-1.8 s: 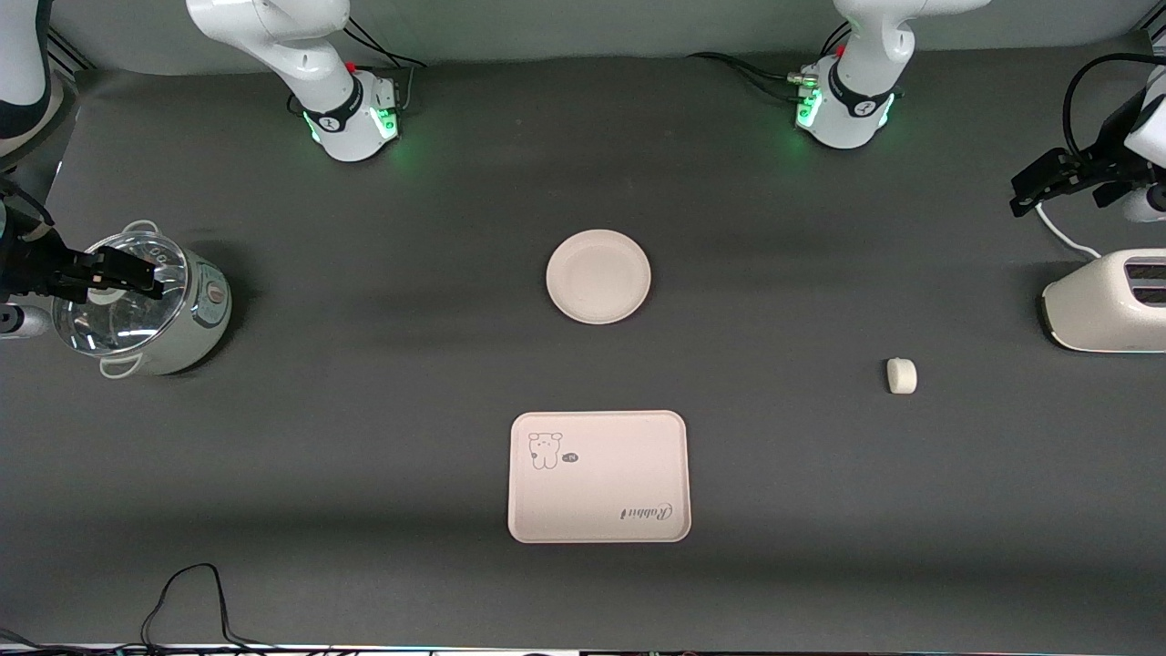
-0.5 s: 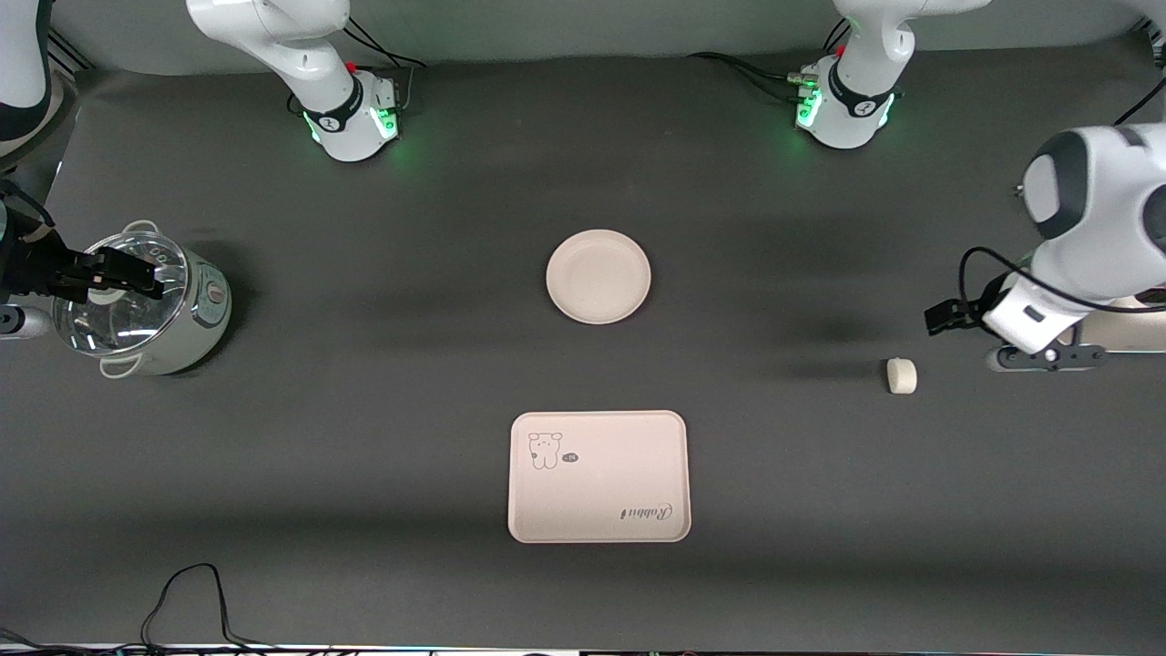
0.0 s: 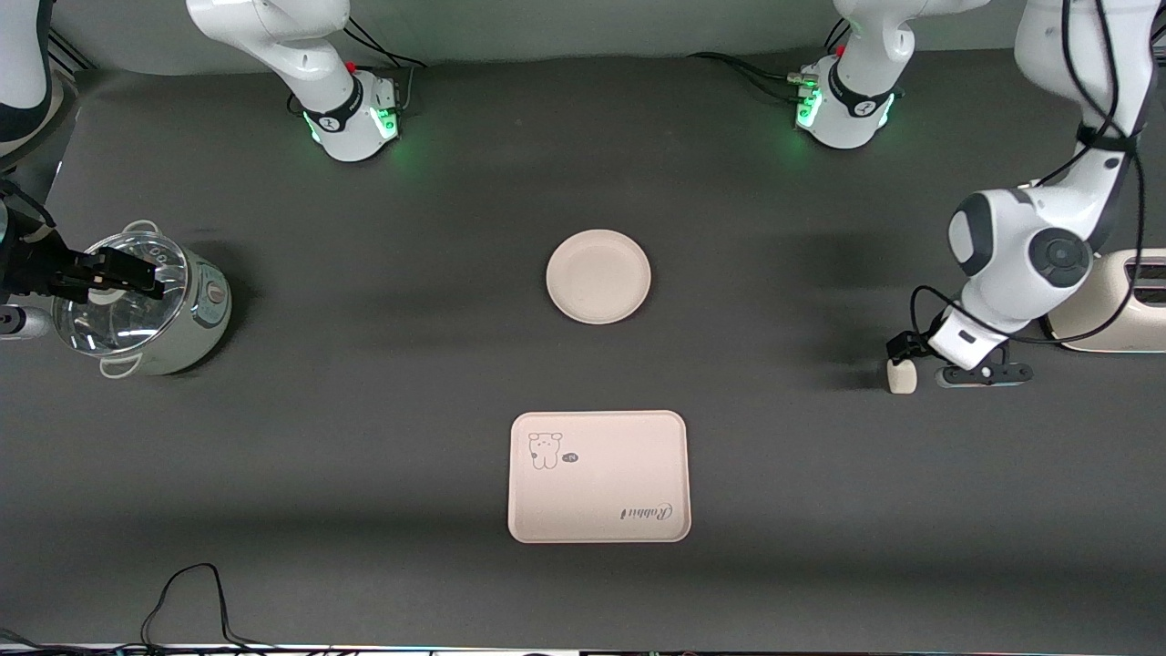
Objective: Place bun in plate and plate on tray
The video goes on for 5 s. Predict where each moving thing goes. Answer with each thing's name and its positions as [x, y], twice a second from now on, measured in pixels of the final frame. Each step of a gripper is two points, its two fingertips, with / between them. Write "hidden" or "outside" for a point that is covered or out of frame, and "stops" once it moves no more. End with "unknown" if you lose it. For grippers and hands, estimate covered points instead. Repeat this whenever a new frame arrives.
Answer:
small white bun: [902, 375] [902, 375] [919, 375] [928, 371] [835, 323] [742, 275] [655, 250] [612, 264] hidden hidden hidden
robot's left gripper: [896, 360]/[947, 358] [884, 370]/[925, 368] [897, 375]/[914, 375] [925, 363]/[944, 361] [904, 276]/[926, 271] [739, 237]/[761, 230] [632, 240]/[651, 233] [591, 270]/[607, 263] [588, 278]/[609, 270] [576, 285]/[619, 270] [641, 344]/[683, 317]

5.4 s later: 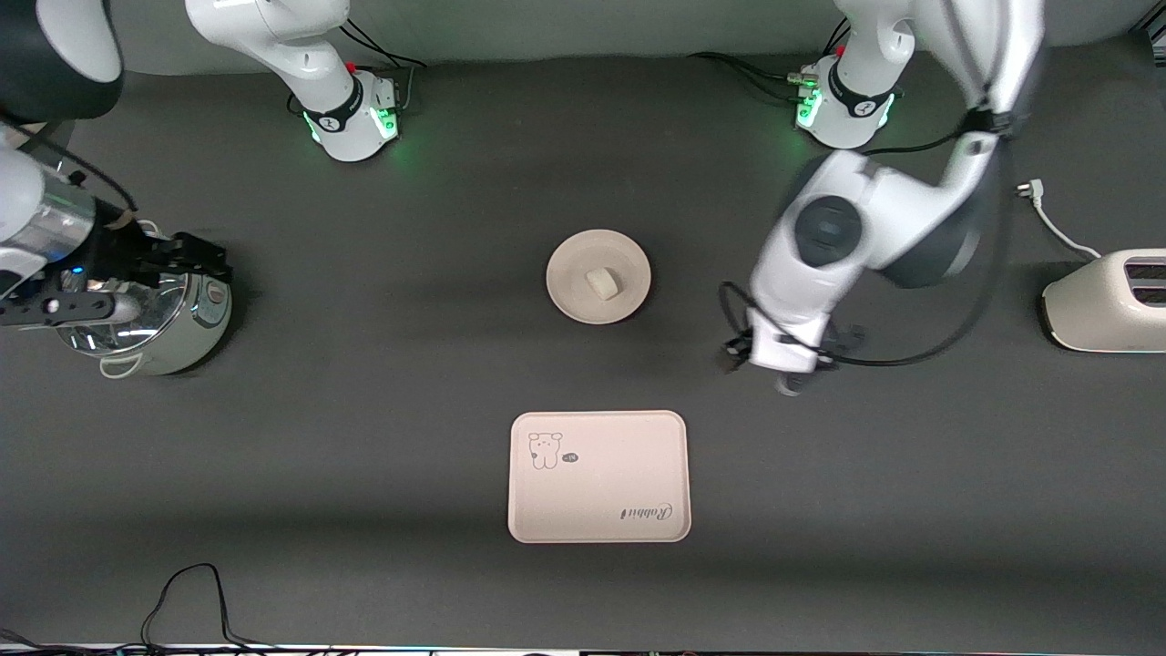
robot's left gripper: [731, 363]/[776, 331] [902, 346]/[963, 321] [954, 310]/[1023, 288] [1004, 290]/[1075, 275] [995, 281]/[1066, 267] [978, 285]/[1049, 274] [965, 290]/[1034, 280] stops
robot's right gripper: [160, 282]/[226, 277] [302, 239]/[369, 236] [434, 185]/[500, 177] [471, 184]/[531, 173] [499, 226]/[550, 217] [517, 259]/[563, 252] [519, 280]/[561, 275] [528, 275]/[570, 270] [539, 276]/[563, 273] [551, 276]/[553, 276] [554, 277]/[556, 277]

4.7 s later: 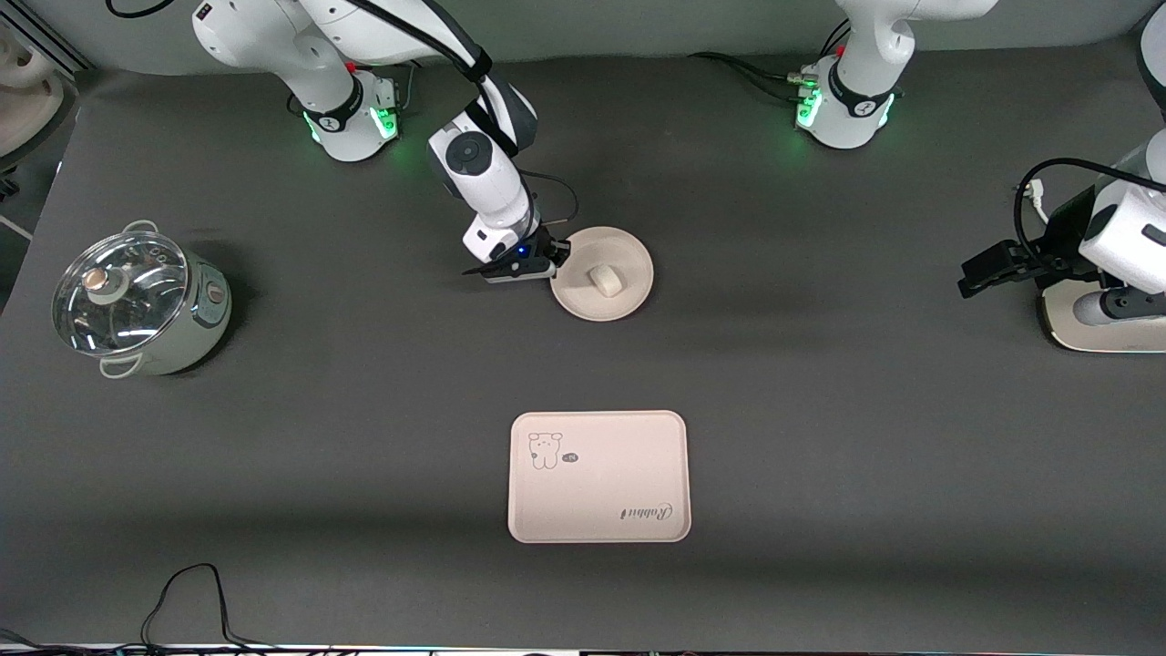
small white bun: [605, 281] [599, 274] [599, 267] [606, 298] [611, 388] [617, 458] [611, 476] stops
round white plate: [601, 273] [596, 266] [595, 257] [601, 288] [606, 377] [613, 449] [607, 469] stops
robot's left gripper: [965, 290]/[1035, 282] [965, 290]/[1035, 282] [965, 291]/[1035, 283] [966, 293]/[1037, 284] [971, 294]/[1043, 285] [977, 292]/[1053, 292] [979, 292]/[1057, 293] stops
robot's right gripper: [551, 276]/[553, 276] [553, 277]/[555, 277] [532, 250]/[534, 249] [543, 277]/[545, 277] [544, 377]/[546, 377] [547, 447]/[549, 447] [550, 457]/[553, 457] [550, 463]/[552, 464] [543, 467]/[564, 471] [501, 431]/[553, 437] [371, 344]/[431, 349]

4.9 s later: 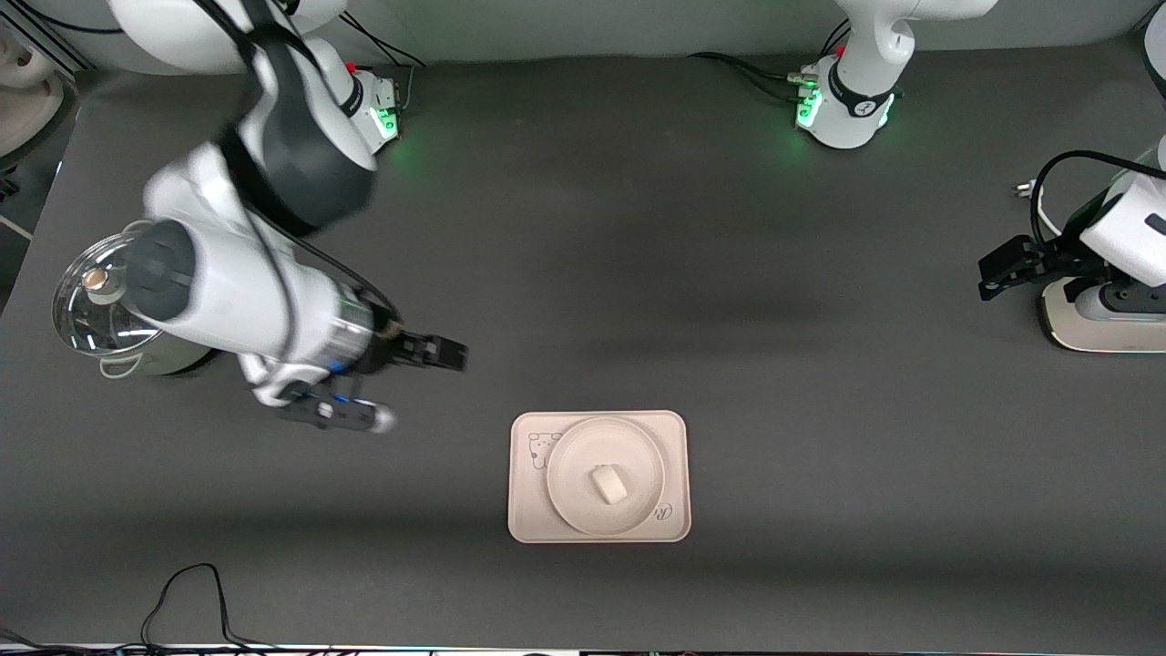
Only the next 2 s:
robot's right gripper: [402, 359]/[461, 365] [212, 304]/[276, 298] [109, 293]/[179, 286] [94, 293]/[164, 286] unknown

